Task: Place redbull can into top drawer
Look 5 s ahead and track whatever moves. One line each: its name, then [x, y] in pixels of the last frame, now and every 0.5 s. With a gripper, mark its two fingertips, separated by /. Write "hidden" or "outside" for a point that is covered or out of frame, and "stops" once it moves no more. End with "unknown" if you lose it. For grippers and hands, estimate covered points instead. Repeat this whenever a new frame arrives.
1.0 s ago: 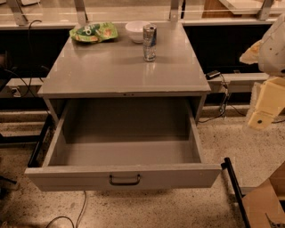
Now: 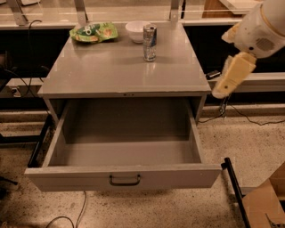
silver and blue Red Bull can: [150, 43] [150, 43] [150, 43] [150, 43] [150, 43] [150, 43] [150, 43] [149, 43] [149, 43] [159, 38] [165, 41]
gripper with yellow fingers: [216, 95]/[223, 38] [207, 85]/[217, 35] [199, 79]/[213, 32] [181, 67]/[199, 26] [160, 52]/[179, 21] [147, 47]/[165, 23] [135, 42]/[151, 24] [136, 39]/[147, 26] [138, 36]/[142, 28] [147, 30]/[152, 23] [153, 33]/[158, 24]

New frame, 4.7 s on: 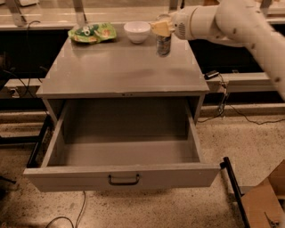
silver and blue Red Bull can: [164, 36] [166, 43] [163, 50] [149, 73] [143, 86] [141, 101] [138, 117] [134, 129] [129, 136] [126, 140] [125, 141]
gripper with yellow fingers: [151, 27]/[157, 20] [153, 35]/[159, 27] [151, 42]/[156, 33] [135, 66]/[142, 55] [130, 81]/[137, 68] [128, 96]/[134, 83] [124, 113]/[130, 102] [121, 124]/[127, 114] [117, 131]/[124, 121] [111, 136]/[124, 122] [112, 140]/[138, 113]

